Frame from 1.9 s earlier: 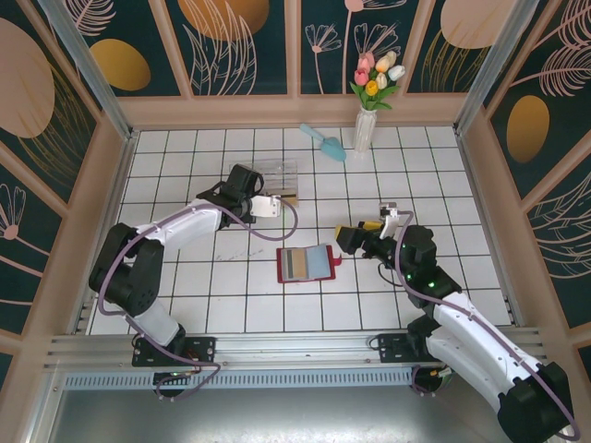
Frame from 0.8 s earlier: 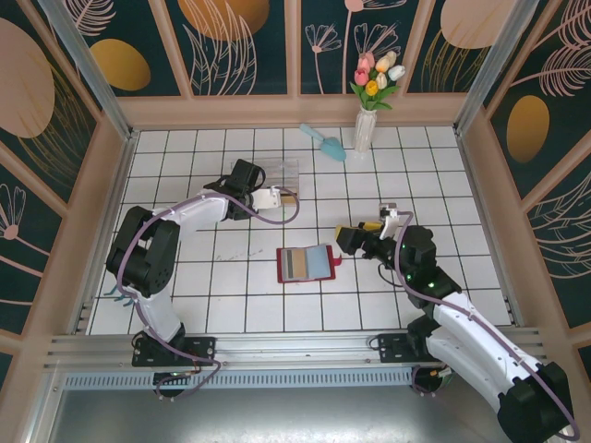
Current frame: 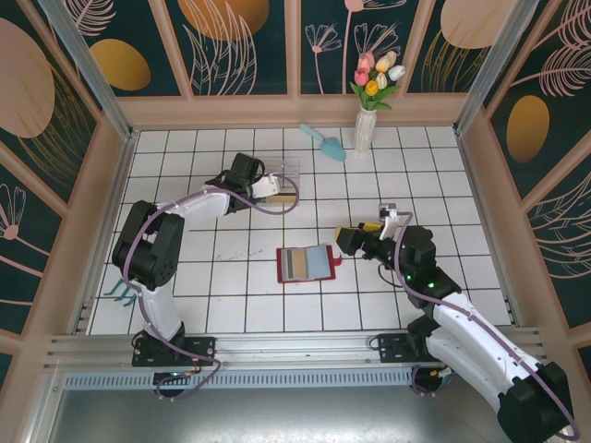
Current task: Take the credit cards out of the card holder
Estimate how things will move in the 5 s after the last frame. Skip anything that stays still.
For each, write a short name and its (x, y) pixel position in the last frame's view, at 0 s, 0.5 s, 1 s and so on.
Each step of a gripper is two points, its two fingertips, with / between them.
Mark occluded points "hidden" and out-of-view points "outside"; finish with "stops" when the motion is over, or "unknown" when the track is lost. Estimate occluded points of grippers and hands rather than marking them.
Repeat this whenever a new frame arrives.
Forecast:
robot's left gripper: (246, 183)/(248, 191) (245, 178)/(249, 189) (247, 165)/(256, 175) (252, 186)/(260, 186) (275, 239)/(281, 237) (283, 263)/(289, 260) (285, 263)/(291, 260) (283, 261)/(290, 259) (283, 262)/(290, 260) (291, 263)/(297, 261) (286, 257)/(293, 255)
robot's right gripper: (337, 228)/(359, 225) (337, 228)/(358, 225) (335, 230)/(356, 228) (308, 238)/(320, 236) (307, 256)/(307, 256) stops

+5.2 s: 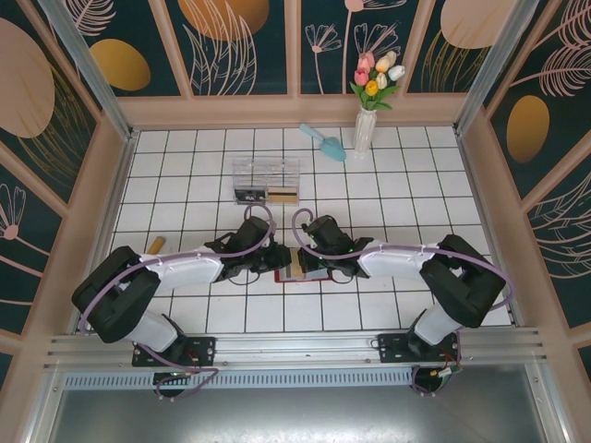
gold credit card: (294, 262) (294, 263) (294, 263) (293, 263) (296, 263) (304, 261) (311, 259) (319, 258) stops
robot's left gripper: (283, 260)/(290, 258) (283, 264)/(290, 262) (282, 264)/(289, 263) (280, 264)/(288, 262) (285, 265)/(292, 263) (292, 261)/(299, 259) (309, 246)/(315, 244) (311, 246)/(318, 245) (303, 257)/(310, 254) stops
robot's right gripper: (301, 257)/(302, 257) (302, 259)/(302, 259) (302, 259)/(302, 259) (302, 259)/(302, 259) (302, 258)/(302, 258) (307, 256)/(309, 256) (330, 250)/(332, 250) (332, 250)/(335, 250) (332, 258)/(334, 258) (328, 258)/(330, 258) (326, 259)/(328, 259)

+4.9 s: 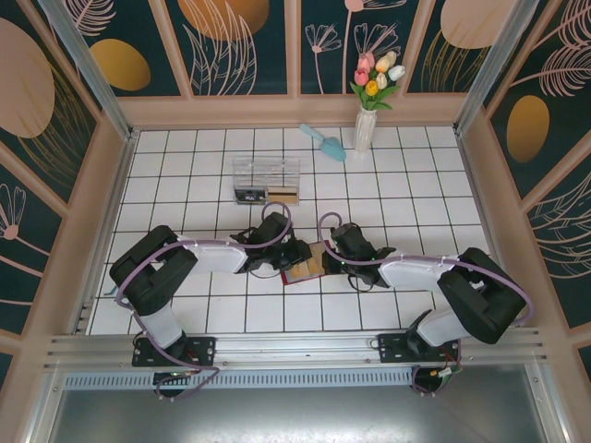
gold credit card: (318, 258) (318, 258) (318, 258) (315, 259) (308, 261) (299, 263) (290, 254) (285, 242) hidden hidden hidden
robot's left gripper: (304, 259)/(310, 255) (307, 258)/(309, 257) (309, 258)/(311, 257) (307, 259)/(308, 259) (302, 261)/(303, 261) (296, 264)/(296, 264) (286, 262)/(286, 262) (273, 213)/(274, 213) (267, 197)/(268, 197) (280, 188)/(280, 189) (280, 199)/(279, 200)
robot's right gripper: (326, 259)/(328, 259) (326, 259)/(328, 259) (325, 259)/(327, 259) (325, 258)/(327, 258) (326, 258)/(327, 258) (326, 258)/(327, 258) (328, 256)/(330, 256) (326, 237)/(351, 238) (340, 235)/(368, 237) (347, 235)/(375, 238) (351, 236)/(379, 241)

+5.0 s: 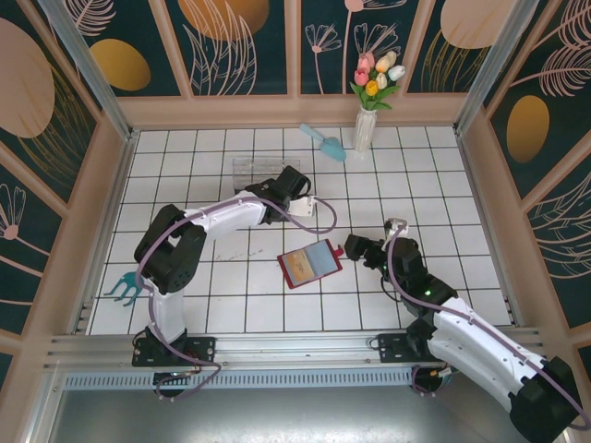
robot's left gripper: (279, 199)/(279, 200) (281, 196)/(281, 197) (282, 198)/(282, 199) (285, 198)/(285, 199) (281, 194)/(281, 195) (283, 194)/(283, 195) (283, 192)/(283, 193) (281, 185)/(281, 191) (276, 174)/(283, 186) (265, 217)/(266, 218) (283, 260)/(283, 260)
robot's right gripper: (351, 236)/(379, 241) (351, 238)/(379, 244) (351, 239)/(378, 245) (350, 238)/(377, 244) (351, 240)/(377, 245) (351, 239)/(377, 245) (351, 240)/(377, 246) (351, 239)/(377, 246) (346, 243)/(369, 247) (318, 249)/(327, 248) (309, 260)/(315, 259)

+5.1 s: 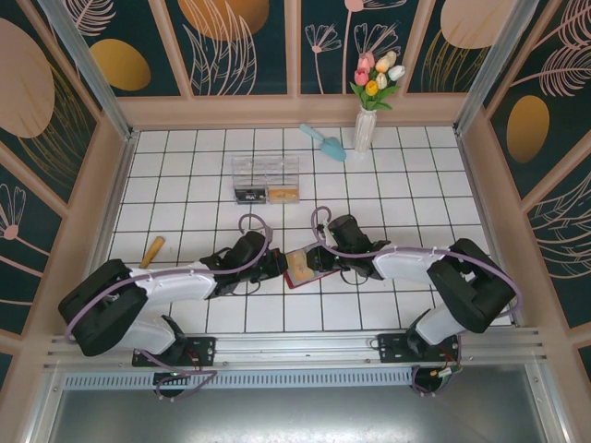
gold credit card: (299, 267) (300, 266) (301, 265) (301, 265) (302, 265) (303, 264) (310, 262) (315, 261) (313, 263) (310, 265) (316, 260)
robot's left gripper: (286, 262)/(287, 262) (289, 269)/(289, 269) (289, 269)/(290, 269) (288, 269)/(289, 268) (288, 267)/(289, 267) (289, 267)/(289, 267) (288, 267)/(289, 267) (288, 267)/(289, 267) (285, 268)/(286, 268) (296, 269)/(297, 269) (296, 269)/(297, 269)
robot's right gripper: (308, 260)/(314, 259) (306, 261)/(312, 260) (309, 259)/(309, 259) (316, 258)/(316, 258) (309, 261)/(314, 261) (309, 263)/(312, 263) (314, 261)/(314, 261) (328, 257)/(328, 257) (319, 262)/(319, 262) stops

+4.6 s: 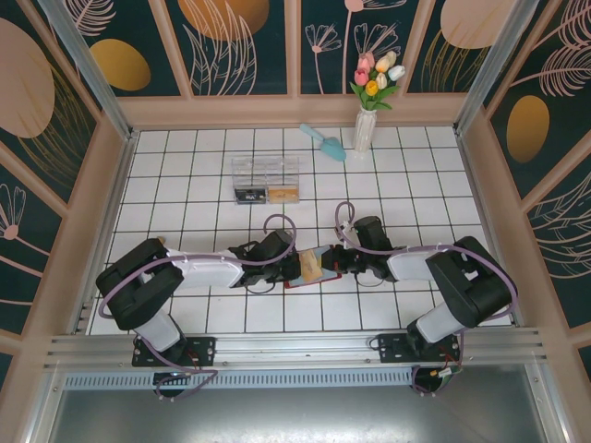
gold credit card: (309, 265) (318, 259) (327, 253) (322, 256) (318, 260) (315, 262) (316, 256) (319, 238) hidden hidden hidden
robot's left gripper: (298, 270)/(299, 270) (295, 269)/(296, 269) (294, 269)/(295, 269) (291, 262)/(295, 262) (301, 267)/(302, 267) (303, 266)/(304, 266) (303, 266)/(304, 266) (265, 230)/(292, 223) (217, 231)/(246, 223) (211, 235)/(239, 228) (207, 237)/(235, 231)
robot's right gripper: (319, 262)/(319, 262) (325, 258)/(325, 258) (333, 248)/(333, 248) (331, 253)/(331, 253) (326, 260)/(326, 260) (323, 259)/(325, 260) (323, 258)/(323, 258) (321, 230)/(321, 230) (296, 197)/(296, 197) (287, 201)/(287, 201) (284, 195)/(284, 195)

